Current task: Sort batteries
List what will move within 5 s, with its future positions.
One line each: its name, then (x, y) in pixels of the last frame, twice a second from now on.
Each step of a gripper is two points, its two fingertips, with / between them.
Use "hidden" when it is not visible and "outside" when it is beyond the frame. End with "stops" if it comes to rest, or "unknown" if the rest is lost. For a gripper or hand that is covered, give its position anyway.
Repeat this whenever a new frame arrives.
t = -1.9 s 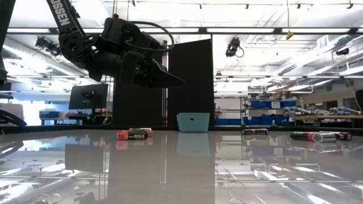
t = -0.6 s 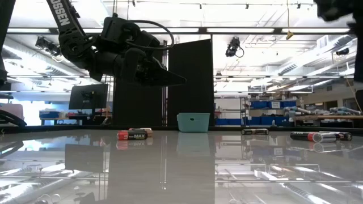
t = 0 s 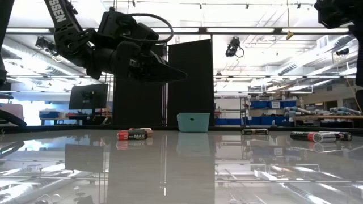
black and copper battery: (339, 136) (339, 136) (339, 136) (339, 136) (339, 136) (341, 136) hidden (259, 66) (211, 18) (208, 13) (209, 14)
black and copper battery: (329, 135) (329, 135) (329, 135) (329, 135) (329, 135) (329, 135) hidden hidden hidden (286, 133) (275, 133)
robot's left gripper: (185, 76)/(185, 76) (185, 76)/(185, 76) (185, 77)/(185, 77) (184, 79)/(184, 79) (184, 80)/(184, 80) (184, 79)/(184, 79) (189, 74)/(188, 73) (190, 45)/(190, 45) (201, 18)/(197, 10) (205, 16)/(201, 6) (205, 19)/(203, 9)
robot's right gripper: outside outside (352, 130)/(357, 131) (339, 129)/(349, 129) (337, 135)/(345, 135) (345, 143)/(348, 142) (356, 125)/(358, 124) (247, 71)/(248, 72) (210, 21)/(211, 24) stops

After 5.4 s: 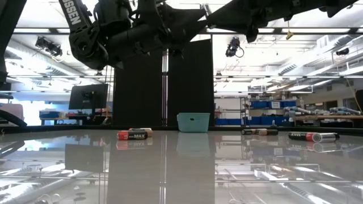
black and copper battery: (209, 15) (209, 16) (210, 17) (210, 19) (193, 9) (139, 19) (64, 29) hidden hidden hidden hidden
robot's left gripper: (205, 24)/(204, 15) (213, 12)/(210, 2) (216, 10)/(212, 0) (216, 10)/(214, 7) outside (156, 16)/(154, 12) (61, 35)/(57, 30) outside outside outside outside
robot's right gripper: (209, 19)/(210, 22) (210, 21)/(210, 24) (210, 21)/(210, 24) (210, 24)/(210, 26) (209, 30)/(211, 36) (216, 58)/(216, 59) (216, 64)/(216, 64) (214, 67)/(214, 67) stops

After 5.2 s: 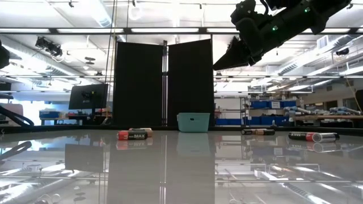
black and copper battery: (141, 133) (141, 133) (141, 133) (141, 133) (141, 133) (141, 133) (141, 133) (142, 133) (148, 128) (170, 110) (179, 113)
robot's left gripper: outside outside outside (23, 84)/(23, 84) (115, 95)/(115, 94) (138, 112)/(140, 110) (140, 128)/(142, 128) (143, 136)/(145, 137) (148, 134)/(149, 135) (174, 107)/(175, 107) (190, 94)/(191, 94)
robot's right gripper: (214, 68)/(214, 68) (214, 68)/(214, 68) (216, 71)/(216, 71) (218, 73)/(218, 73) (220, 75)/(220, 75) (221, 74)/(221, 74) (221, 74)/(221, 74) (221, 75)/(221, 75) (223, 76)/(223, 76) (232, 85)/(233, 85) (235, 87)/(235, 87)

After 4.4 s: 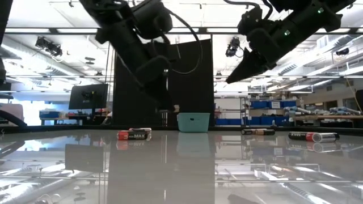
black and copper battery: (168, 109) (177, 113) (187, 116) (192, 118) (189, 118) (188, 118) hidden hidden hidden hidden hidden
robot's left gripper: (172, 109)/(172, 109) (190, 88)/(191, 88) (194, 114)/(195, 114) (191, 121)/(192, 121) (186, 120)/(187, 120) (185, 122)/(186, 122) (184, 124)/(184, 124) (183, 124)/(184, 125) (190, 98)/(190, 98) (180, 71)/(180, 71) (161, 64)/(161, 64)
robot's right gripper: (228, 82)/(229, 82) (235, 87)/(235, 87) (234, 86)/(234, 86) (234, 86)/(235, 86) (235, 87)/(235, 86) (234, 87)/(234, 87) (234, 87)/(234, 87) (234, 87)/(234, 87) (235, 88)/(235, 88) (248, 103)/(248, 103) (265, 120)/(263, 118)

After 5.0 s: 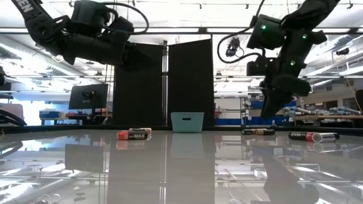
black and copper battery: (264, 132) (264, 132) (264, 132) (266, 132) (268, 132) (254, 122) (212, 94) (190, 98) hidden hidden hidden
robot's left gripper: (161, 64)/(161, 64) (160, 64)/(160, 64) (160, 64)/(160, 64) (160, 64)/(160, 64) (160, 64)/(160, 64) (160, 64)/(160, 64) (150, 61)/(149, 61) (147, 60)/(147, 60) (147, 61)/(147, 61) stops
robot's right gripper: (265, 120)/(263, 118) (263, 127)/(260, 125) (262, 132)/(258, 129) (264, 135)/(261, 133) (263, 135)/(262, 134) (257, 129)/(256, 128) (206, 90)/(206, 90) (179, 90)/(180, 90) (180, 114)/(181, 113) (183, 118)/(184, 118) (184, 119)/(185, 119)

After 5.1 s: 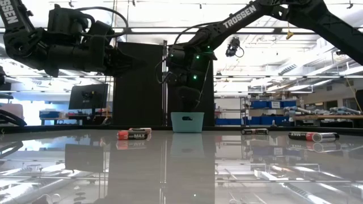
silver and black battery: (326, 137) (326, 137) (326, 137) (326, 137) (326, 137) (326, 137) (326, 137) (326, 137) (328, 138) (325, 137) (314, 136)
robot's right gripper: (184, 119)/(185, 118) (186, 112)/(187, 112) (197, 84)/(197, 84) (241, 92)/(241, 92) (275, 92)/(277, 93) (292, 102)/(299, 104) (291, 120)/(301, 122) (291, 130)/(301, 133) (301, 140)/(308, 141) (283, 121)/(285, 121) (303, 66)/(303, 68)

